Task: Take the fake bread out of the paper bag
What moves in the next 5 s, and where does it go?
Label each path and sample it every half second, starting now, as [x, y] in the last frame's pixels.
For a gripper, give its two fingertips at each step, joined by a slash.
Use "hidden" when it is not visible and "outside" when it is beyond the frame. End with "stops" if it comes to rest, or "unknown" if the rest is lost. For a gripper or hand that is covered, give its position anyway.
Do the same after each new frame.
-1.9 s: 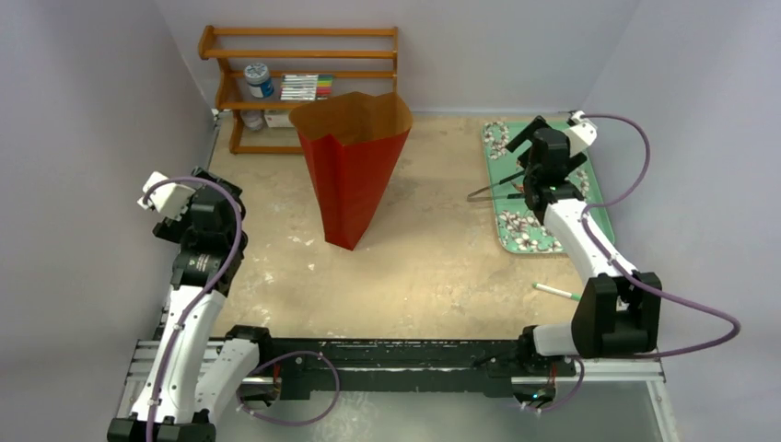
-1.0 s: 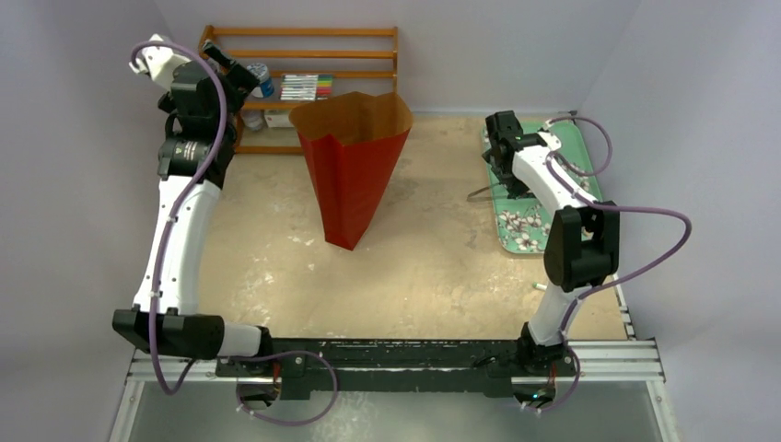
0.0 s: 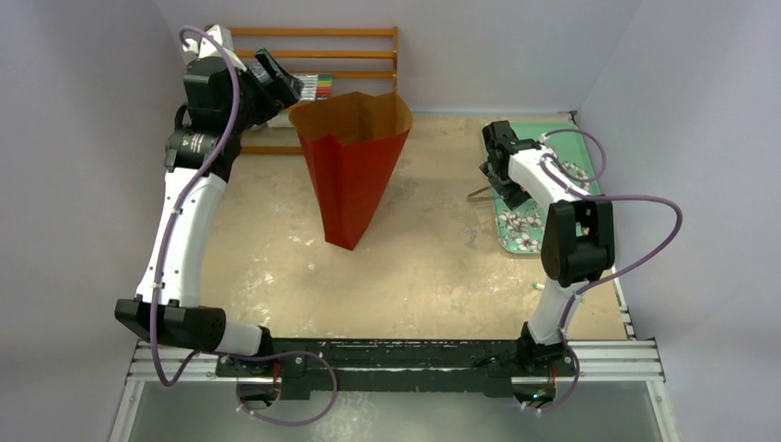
red paper bag: [351, 162] [351, 162] [351, 162] [351, 162] [353, 162] [350, 169] [343, 190] [353, 202] [325, 197] [316, 195] [312, 200]
fake bread: hidden hidden hidden hidden hidden [361, 168] [351, 190] [356, 192] hidden hidden hidden
robot's left gripper: [269, 101]/[301, 82] [280, 118]/[314, 106] [292, 127]/[322, 120] [293, 125]/[310, 121] [302, 125]/[303, 125] [302, 133]/[303, 132] [320, 137]/[322, 137] [352, 173]/[354, 173] [326, 185]/[327, 185] [337, 183]/[338, 183] [318, 191]/[319, 190]
robot's right gripper: [495, 179]/[514, 205] [495, 178]/[514, 203] [496, 177]/[516, 202] [447, 176]/[457, 184] [412, 190]/[412, 190] [381, 199]/[381, 199] [359, 206]/[359, 206] [351, 192]/[351, 192] [357, 184]/[357, 184] [390, 158]/[399, 162] [419, 140]/[448, 154]

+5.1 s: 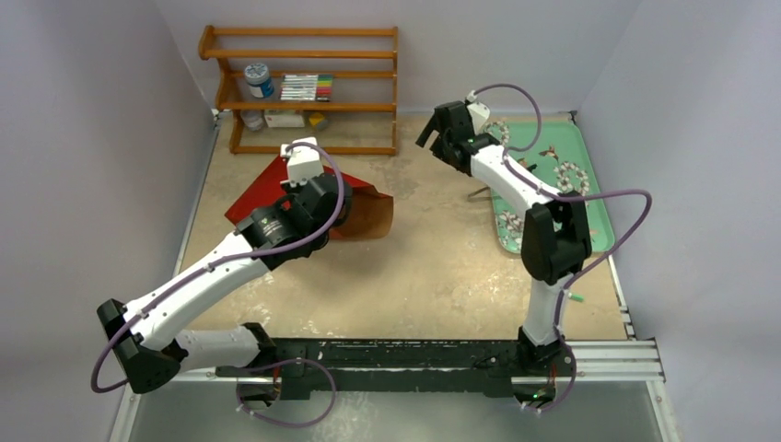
green floral tray: [547, 187] [547, 187] [547, 187] [547, 187] [546, 188] [533, 200] [505, 223] [491, 233] stops
black-tipped metal tongs: [505, 188] [505, 188] [505, 188] [505, 188] [504, 190] [491, 206] [468, 236] [459, 249] stops
robot's left gripper: [316, 192]/[317, 192] [315, 195]/[316, 195] [315, 196]/[316, 196] [314, 196]/[315, 195] [315, 192]/[316, 192] [314, 187]/[315, 186] [308, 181]/[309, 181] [303, 178]/[304, 178] [298, 179]/[299, 179] stops
robot's right gripper: [426, 142]/[454, 159] [471, 166]/[494, 188] [486, 131]/[506, 152] [476, 143]/[496, 156] [482, 153]/[483, 154] [460, 168]/[460, 168] [431, 203]/[432, 203] [409, 200]/[423, 197] [436, 175]/[438, 175] [462, 158]/[466, 161] [462, 156]/[467, 161]

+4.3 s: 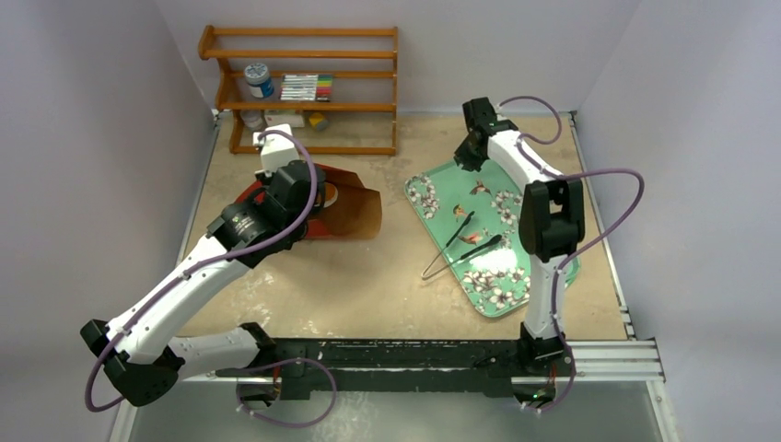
green floral tray: [491, 233] [491, 233] [491, 233] [491, 233] [491, 233] [491, 233] [488, 231] [482, 224] [476, 217] stops
black-tipped metal tongs: [459, 249] [459, 249] [459, 249] [459, 249] [459, 249] [459, 249] [457, 247] [453, 242] [448, 238] stops
robot's right gripper: [459, 165]/[462, 167] [462, 154]/[468, 158] [461, 157]/[467, 161] [462, 158]/[462, 158] [456, 157]/[456, 157] [459, 163]/[459, 163] [479, 168]/[479, 168] [461, 152]/[462, 152] [409, 169]/[410, 169] [408, 204]/[409, 204] [433, 170]/[435, 171]

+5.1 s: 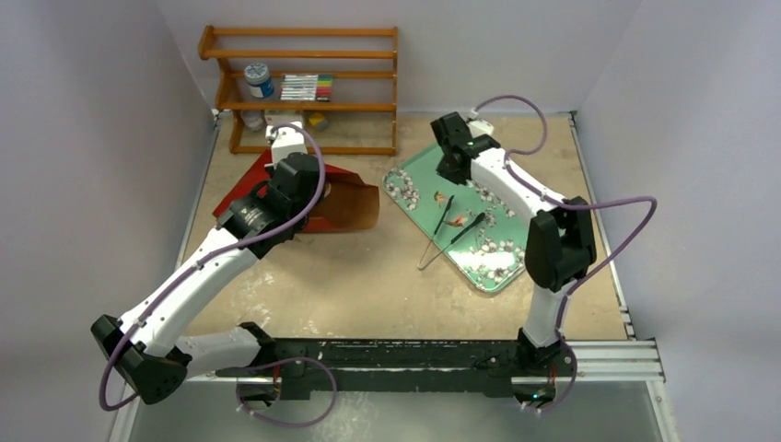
green floral tray: [472, 212] [475, 211] [478, 209] [481, 208] [496, 195] stops
black-tipped metal tongs: [445, 234] [450, 234] [454, 233] [459, 232] [487, 224] [493, 220] stops
robot's left gripper: [301, 181]/[302, 180] [295, 184]/[296, 184] [292, 186]/[293, 186] [299, 186]/[301, 186] [304, 185]/[305, 185] [304, 186]/[305, 186] [306, 184]/[307, 184] [308, 190]/[309, 190] [309, 194]/[310, 194] stops
robot's right gripper: [451, 176]/[453, 177] [518, 209]/[519, 211] [541, 223]/[541, 224] [561, 212]/[561, 213] [575, 182]/[575, 183] [538, 128]/[539, 129] [456, 125]/[458, 126] [409, 187]/[410, 187] [407, 183]/[408, 183] [414, 178]/[416, 178] [420, 192]/[422, 192]

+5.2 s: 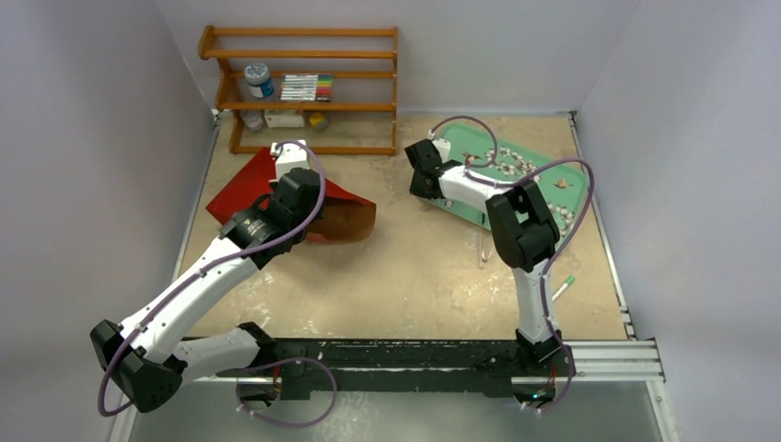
green floral tray: [499, 190] [491, 195] [484, 198] stops
black-tipped metal tongs: [493, 220] [489, 229] [486, 236] [486, 236] [486, 236] [486, 236] [486, 236] [486, 236] [486, 234] [477, 226] [423, 227]
robot's right gripper: [418, 193]/[420, 193] [406, 210]/[407, 210] [403, 187]/[434, 190] [428, 186]/[464, 193] [460, 236]/[495, 247] [475, 237]/[508, 250] [474, 234]/[504, 245] [471, 233]/[496, 241] [473, 234]/[489, 239] [473, 224]/[488, 227] [412, 231]/[425, 227]

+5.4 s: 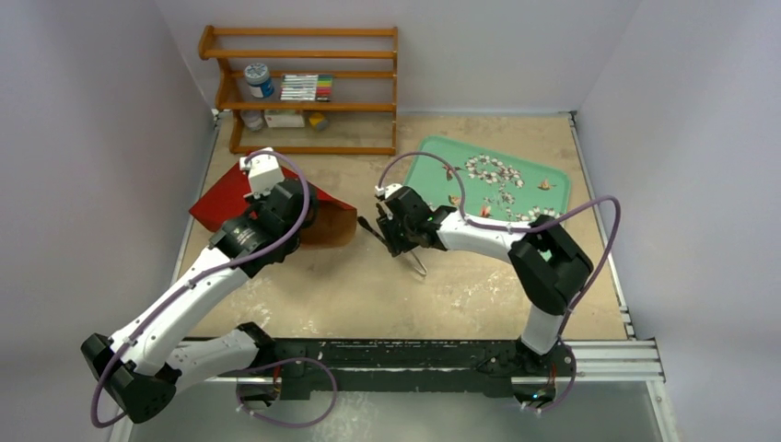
red paper bag: [272, 205] [268, 208] [265, 209] [258, 214] [252, 219] [251, 222] [251, 225] [252, 227] [253, 228] [248, 233] [241, 239]
black-tipped metal tongs: [393, 242] [389, 248] [389, 247] [390, 244] [394, 242] [393, 245] [389, 249] [369, 255] [355, 256] [337, 257] [321, 258]
robot's left gripper: [280, 204]/[281, 203] [278, 207]/[279, 206] [278, 209]/[279, 209] [273, 218]/[274, 217] [275, 226]/[277, 226] [277, 235]/[278, 235] [282, 238]/[283, 237] [288, 239]/[289, 238] [286, 240]/[288, 240] [276, 251]/[277, 251] [276, 257]/[277, 256]
robot's right gripper: [390, 248]/[403, 241] [381, 255]/[406, 240] [390, 260]/[409, 248] [392, 260]/[405, 252] [396, 251]/[408, 244] [402, 252]/[414, 244] [397, 260]/[408, 251] [378, 268]/[387, 258] [362, 266]/[372, 257] [341, 269]/[350, 261] [325, 263]/[333, 255]

